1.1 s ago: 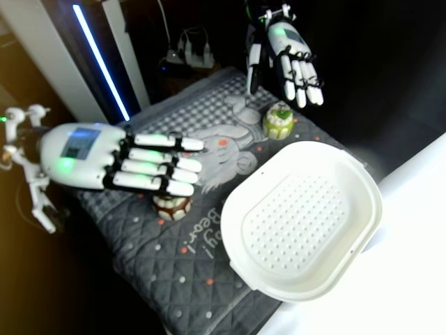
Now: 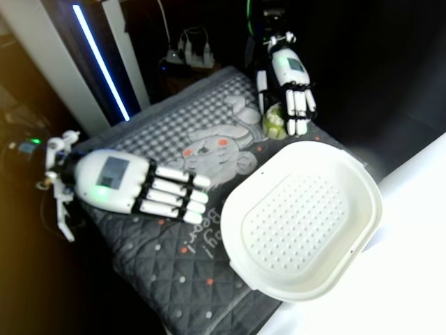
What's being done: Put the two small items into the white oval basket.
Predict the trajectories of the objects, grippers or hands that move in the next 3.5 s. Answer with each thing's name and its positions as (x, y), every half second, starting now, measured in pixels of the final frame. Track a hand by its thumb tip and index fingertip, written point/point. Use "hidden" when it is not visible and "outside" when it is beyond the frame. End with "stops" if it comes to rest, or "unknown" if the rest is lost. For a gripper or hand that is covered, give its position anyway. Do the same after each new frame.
green toy cake: (278, 121) (273, 117) (281, 112) (303, 122) (315, 146) (323, 167) (328, 179) (328, 177)
left robot hand: (157, 186)/(210, 182) (152, 191)/(186, 192) (147, 201)/(183, 203) (185, 209)/(224, 208) (240, 199)/(281, 195) (250, 192)/(298, 187) (225, 178)/(280, 147) (146, 154)/(213, 61)
right robot hand: (263, 114)/(291, 134) (264, 111)/(282, 131) (271, 107)/(285, 126) (289, 117)/(310, 135) (293, 132)/(329, 149) (284, 135)/(346, 158) (278, 114)/(354, 121) (279, 54)/(350, 17)

